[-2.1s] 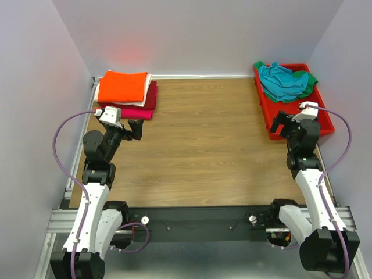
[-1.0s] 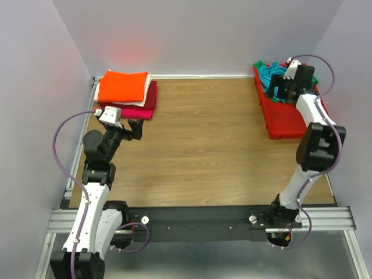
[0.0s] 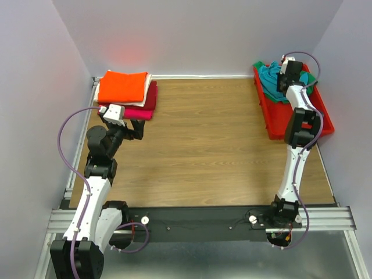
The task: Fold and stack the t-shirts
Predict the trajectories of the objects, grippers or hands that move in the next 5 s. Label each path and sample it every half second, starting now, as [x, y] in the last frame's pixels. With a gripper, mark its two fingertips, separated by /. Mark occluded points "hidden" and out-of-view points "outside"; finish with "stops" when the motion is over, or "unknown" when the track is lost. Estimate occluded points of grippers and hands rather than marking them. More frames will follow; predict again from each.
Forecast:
teal t-shirt: [281, 82] [278, 85] [270, 87] [233, 109] [214, 135] [210, 144] [209, 145] [209, 145] [209, 146] [205, 144] [197, 141]
robot's left gripper: [125, 114]/[144, 119] [124, 114]/[144, 119] [124, 113]/[144, 119] [125, 113]/[144, 119] [129, 113]/[148, 120] [157, 123]/[170, 133] [177, 117]/[188, 125] [193, 126]/[200, 137] [198, 129]/[198, 129] [179, 122]/[179, 122] [153, 122]/[153, 122]
robot's right gripper: [280, 88]/[280, 88] [288, 82]/[288, 82] [278, 55]/[278, 55] [247, 66]/[247, 66] [230, 106]/[237, 102] [227, 149]/[233, 137] [221, 151]/[226, 140] [220, 146]/[224, 141] [225, 142]/[225, 142] [232, 123]/[232, 123] [243, 105]/[243, 105]

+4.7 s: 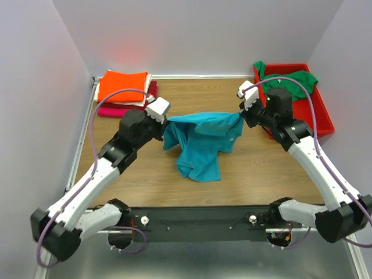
teal t-shirt: [201, 141] [194, 142] [205, 146] [210, 154] [206, 160] [205, 161] [205, 161] [202, 159] [197, 157] stops
robot's left gripper: [169, 121]/[169, 121] [147, 124]/[147, 124] [151, 121]/[151, 121] [175, 123]/[175, 123] [153, 92]/[169, 94] [150, 114]/[164, 120] [171, 151]/[172, 151] [165, 155]/[165, 155] [150, 147]/[150, 147] [127, 120]/[143, 117] [124, 121]/[141, 120]
robot's right gripper: [240, 112]/[240, 112] [248, 107]/[248, 107] [279, 96]/[279, 96] [255, 96]/[255, 96] [237, 103]/[251, 95] [248, 165]/[247, 147] [249, 169]/[249, 159] [245, 159]/[247, 150] [238, 143]/[242, 134] [223, 133]/[226, 124] [223, 130]/[226, 122]

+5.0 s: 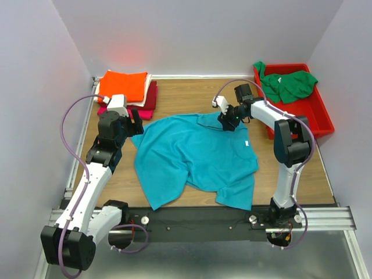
teal t-shirt: [195, 158] [195, 158] [195, 158] [195, 158] [195, 158] [194, 157] [190, 154] [183, 118] [200, 85] [209, 111] [202, 144]
robot's left gripper: [124, 120]/[141, 119] [124, 123]/[140, 122] [117, 129]/[125, 126] [124, 133]/[130, 131] [130, 133]/[135, 131] [133, 134]/[133, 134] [127, 121]/[127, 121] [97, 76]/[97, 76] [86, 57]/[86, 57] [105, 77]/[105, 77] [133, 130]/[133, 130]
robot's right gripper: [223, 130]/[226, 122] [223, 127]/[224, 126] [224, 119]/[224, 119] [223, 119]/[223, 119] [223, 117]/[223, 117] [223, 116]/[223, 116] [225, 110]/[225, 110] [244, 57]/[244, 57] [320, 6]/[320, 6] [308, 8]/[308, 8] [231, 86]/[231, 86]

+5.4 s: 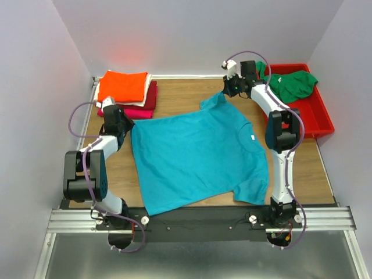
robot's left gripper: [131, 120]/[131, 120] [129, 117]/[129, 117] [127, 116]/[127, 116] [129, 126]/[129, 126] [130, 131]/[130, 131] [131, 135]/[131, 135] [127, 134]/[135, 131] [119, 120]/[129, 119] [122, 120]/[132, 120] [147, 135]/[147, 135] [145, 122]/[145, 122]
robot's right gripper: [223, 92]/[223, 92] [226, 87]/[226, 87] [230, 93]/[230, 93] [235, 102]/[235, 102] [238, 113]/[238, 113] [239, 119]/[239, 119] [241, 133]/[241, 133] [236, 149]/[241, 138] [223, 128]/[226, 124] [234, 124]/[234, 123] [231, 108]/[232, 108]

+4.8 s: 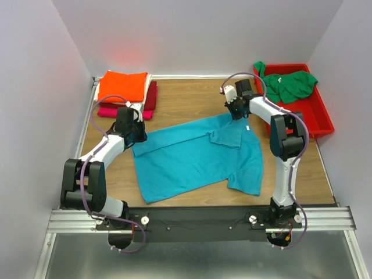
teal t-shirt: [199, 156] [206, 138] [206, 138] [206, 138] [206, 138] [206, 138] [203, 141] [201, 144] stops
robot's left gripper: [147, 136]/[147, 136] [137, 115]/[145, 115] [162, 121]/[172, 125] [182, 176]/[190, 181] [174, 187]/[181, 191] [175, 189]/[175, 189] [166, 195]/[166, 195] [164, 195]/[164, 195] [165, 195]/[165, 195] [166, 194]/[166, 194] [166, 188]/[166, 188]
robot's right gripper: [233, 118]/[234, 118] [230, 99]/[231, 98] [227, 111]/[235, 103] [236, 152]/[242, 137] [237, 156]/[243, 141] [240, 159]/[246, 144] [266, 173]/[266, 157] [272, 175]/[268, 161] [268, 176]/[264, 167] [265, 171]/[265, 171] [264, 149]/[264, 149]

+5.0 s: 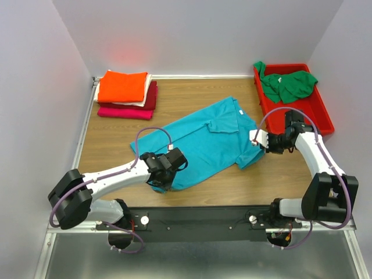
teal t-shirt: [199, 144] [198, 142] [196, 141] [195, 139] stops
robot's left gripper: [166, 188]/[166, 188] [165, 176]/[165, 176] [162, 171]/[162, 171] [160, 176]/[160, 176] [155, 174]/[155, 174] [152, 174]/[152, 174] [152, 172]/[152, 172] [145, 166]/[155, 167] [133, 125]/[153, 124] [112, 115]/[133, 115] [103, 124]/[124, 124]
robot's right gripper: [264, 149]/[264, 149] [259, 132]/[259, 132] [254, 116]/[254, 116] [243, 107]/[243, 107] [241, 103]/[241, 103] [237, 103]/[237, 103] [235, 102]/[235, 102] [213, 102]/[218, 96] [207, 115]/[211, 103] [168, 184]/[162, 170] [156, 182]/[153, 175]

